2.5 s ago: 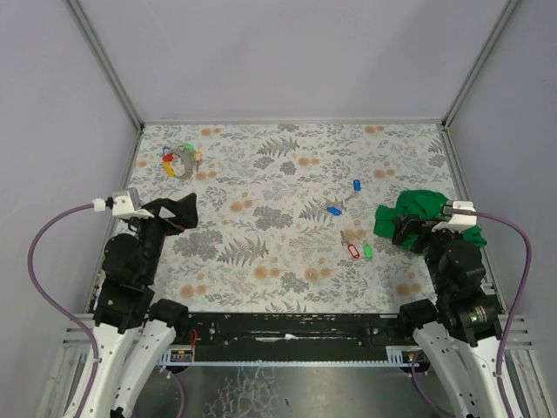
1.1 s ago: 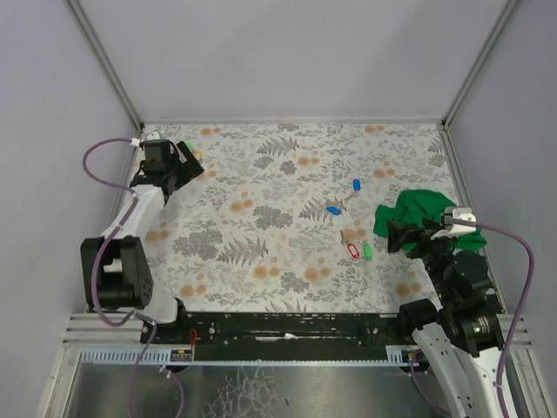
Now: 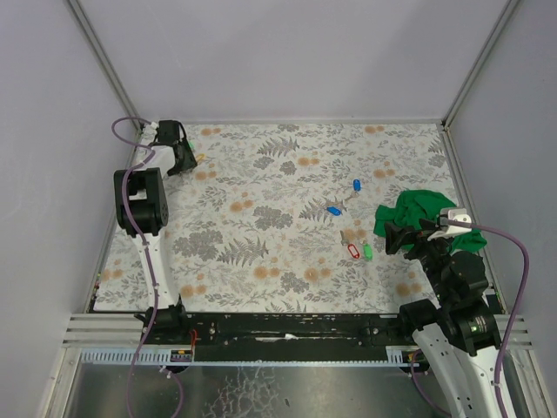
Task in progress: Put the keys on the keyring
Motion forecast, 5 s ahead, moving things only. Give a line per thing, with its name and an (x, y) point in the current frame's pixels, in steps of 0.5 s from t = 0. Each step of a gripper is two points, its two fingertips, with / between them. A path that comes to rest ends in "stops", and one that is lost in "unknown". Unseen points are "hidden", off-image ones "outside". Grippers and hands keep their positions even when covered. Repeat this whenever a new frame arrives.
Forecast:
large keyring with colored tags: (181, 161) (190, 165) (227, 194) (259, 227) (259, 227) (258, 229) (258, 231) (258, 233) stops
robot's left gripper: (176, 172)/(187, 167) (187, 176)/(190, 175) (228, 210)/(230, 210) (242, 234)/(249, 233) (241, 233)/(250, 231) (261, 240)/(268, 239) (263, 239)/(270, 238) (259, 244)/(265, 242) (262, 244)/(267, 242) (248, 236)/(254, 233) (241, 246)/(247, 240)
robot's right gripper: (386, 222)/(418, 219) (388, 223)/(421, 219) (392, 226)/(425, 221) (377, 227)/(408, 219) (337, 232)/(358, 225) (307, 241)/(321, 238) (282, 232)/(293, 228) (276, 237)/(281, 235) (272, 235)/(274, 234) stops

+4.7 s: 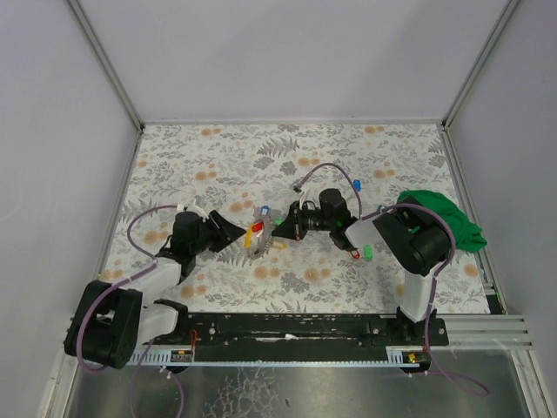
large keyring with colored tags: (259, 236) (261, 237) (264, 238) (265, 238) (267, 229) (264, 199) (267, 186) (269, 192) (269, 197) (270, 202) (270, 202)
robot's left gripper: (239, 235)/(245, 230) (244, 250)/(250, 242) (255, 254)/(259, 245) (258, 253)/(259, 249) (259, 235)/(259, 235) (258, 207)/(258, 207) (258, 182)/(258, 182) (260, 190)/(260, 190) (261, 198)/(261, 198) stops
robot's right gripper: (273, 233)/(273, 233) (274, 234)/(274, 234) (275, 234)/(275, 234) (278, 238)/(278, 238) (281, 242)/(281, 241) (286, 230)/(294, 220) (297, 221)/(314, 198) (296, 227)/(312, 200) (289, 231)/(304, 204) (277, 233)/(290, 208) (279, 224)/(281, 220)

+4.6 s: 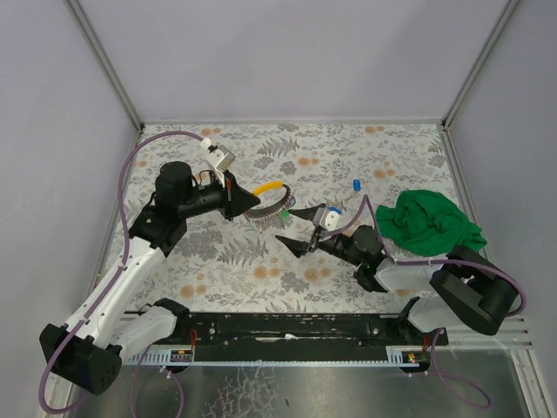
large keyring with colored tags: (270, 202) (270, 202) (270, 203) (270, 204) (270, 204) (270, 204) (270, 206) (270, 210) (271, 214) (269, 226) (276, 241)
robot's left gripper: (261, 200)/(261, 200) (261, 201)/(261, 201) (262, 202)/(262, 202) (262, 202)/(262, 202) (262, 202)/(262, 202) (262, 203)/(262, 203) (262, 203)/(262, 203) (260, 205)/(260, 205) (257, 210)/(257, 210) (250, 222)/(257, 219) (242, 223)/(251, 222)
robot's right gripper: (276, 235)/(288, 211) (279, 223)/(281, 219) (277, 215)/(278, 213) (277, 217)/(279, 212) (277, 215)/(279, 212) (277, 215)/(278, 213) (277, 214)/(278, 214) (284, 218)/(284, 218) (288, 222)/(288, 222) (285, 223)/(285, 223) (286, 226)/(286, 226)

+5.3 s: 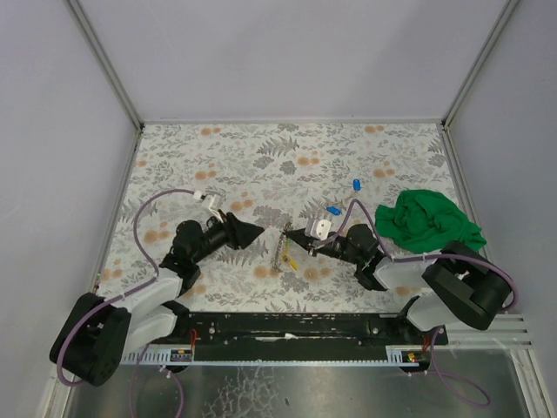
large keyring with colored tags: (282, 250) (275, 253) (273, 256) (273, 257) (275, 258) (276, 261) (279, 267) (281, 269) stops
robot's left gripper: (258, 226)/(264, 228) (272, 238)/(276, 241) (275, 241)/(279, 245) (283, 243)/(286, 246) (287, 247)/(288, 248) (290, 251)/(291, 252) (293, 255)/(293, 255) stops
robot's right gripper: (284, 232)/(284, 232) (284, 245)/(284, 245) (286, 248)/(286, 248) (287, 249)/(287, 249) (288, 250)/(288, 250) (290, 253)/(290, 253) (291, 255)/(291, 255) (295, 256)/(295, 248) (297, 245)/(297, 237) (296, 255)/(295, 248) (295, 258)/(294, 252)

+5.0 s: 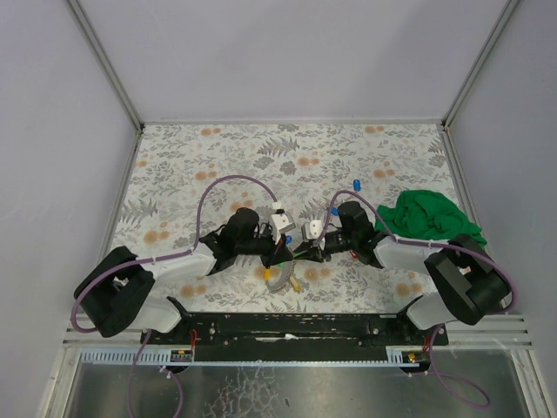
large keyring with colored tags: (281, 271) (280, 268) (278, 260) (278, 257) (278, 257) (278, 258) (278, 258) (278, 259) stops
robot's left gripper: (294, 258)/(294, 258) (294, 257)/(294, 257) (286, 250)/(288, 252) (287, 252)/(289, 254) (283, 242)/(289, 251) (283, 246)/(287, 253) (285, 254)/(287, 259) (288, 251)/(289, 255) stops

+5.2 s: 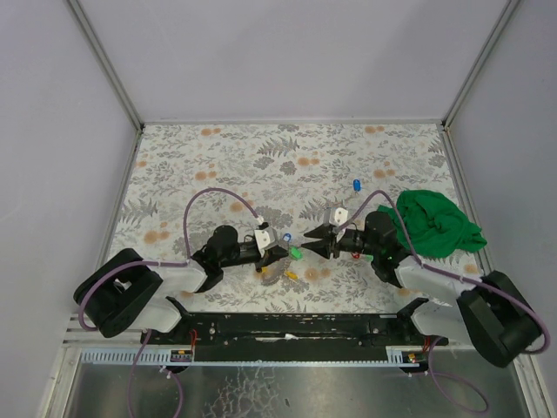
robot's left gripper: (289, 253)/(289, 253) (288, 250)/(288, 250) (288, 250)/(288, 250) (289, 249)/(289, 249) (289, 247)/(289, 247) (289, 245)/(289, 245) (289, 245)/(289, 245) (288, 244)/(288, 244) (277, 235)/(281, 240) (277, 236)/(281, 240) (274, 241)/(277, 243)
robot's right gripper: (302, 244)/(304, 235) (334, 233)/(344, 229) (348, 243)/(357, 241) (313, 242)/(317, 237) (291, 245)/(293, 239) (290, 245)/(291, 242) (289, 243)/(290, 240) (288, 240)/(288, 240) (290, 237)/(290, 237) (289, 238)/(289, 238) (293, 248)/(294, 247)

